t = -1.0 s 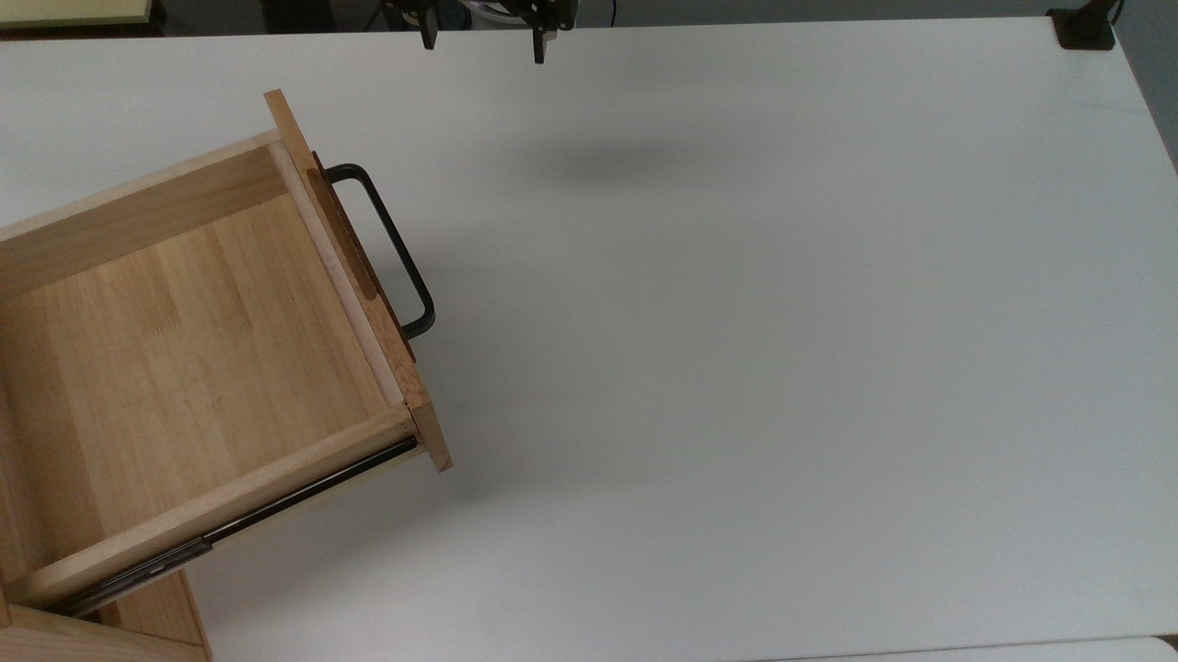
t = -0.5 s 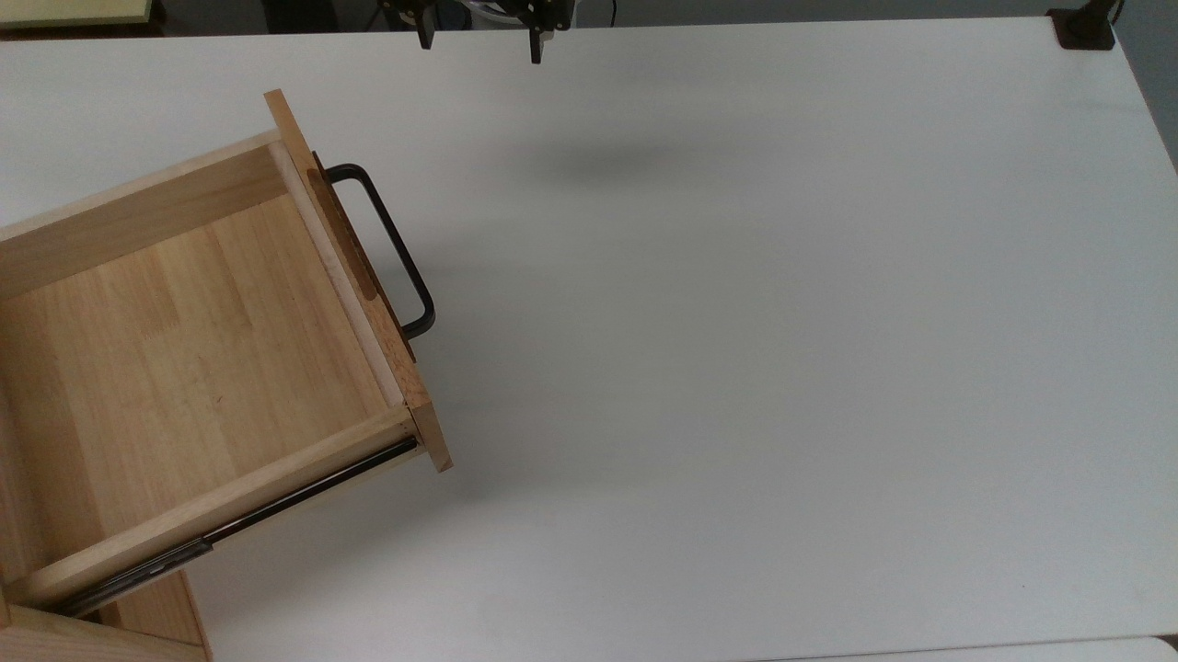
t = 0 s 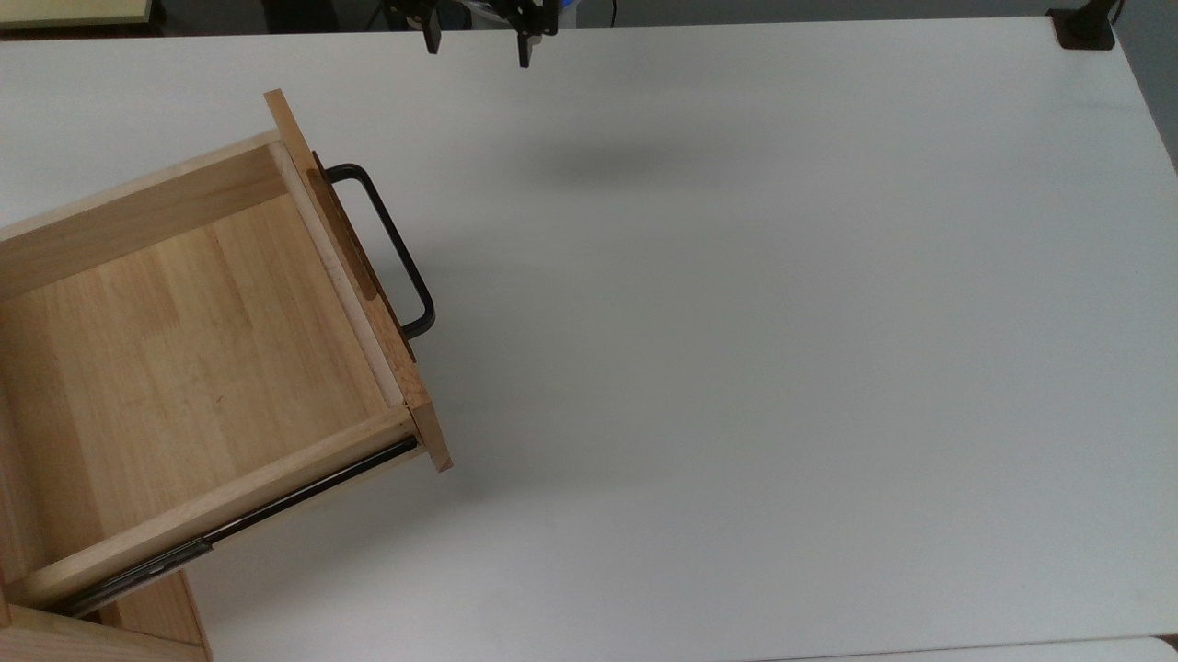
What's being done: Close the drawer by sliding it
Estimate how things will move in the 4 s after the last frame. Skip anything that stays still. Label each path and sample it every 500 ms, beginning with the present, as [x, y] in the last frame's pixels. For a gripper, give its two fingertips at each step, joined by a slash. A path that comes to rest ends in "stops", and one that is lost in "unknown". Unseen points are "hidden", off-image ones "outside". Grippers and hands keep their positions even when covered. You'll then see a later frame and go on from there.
wooden drawer with black handle: [199, 357] [199, 357] [196, 358] [160, 373] [83, 404] [43, 458] [33, 469] stops
gripper: [440, 46]/[525, 59] [473, 82]/[490, 91] [449, 176]/[455, 182] [351, 282]/[355, 287] [194, 324]/[197, 329] [72, 348]/[74, 354] [47, 350]/[48, 356] [121, 322]/[125, 328] [384, 183]/[409, 194]

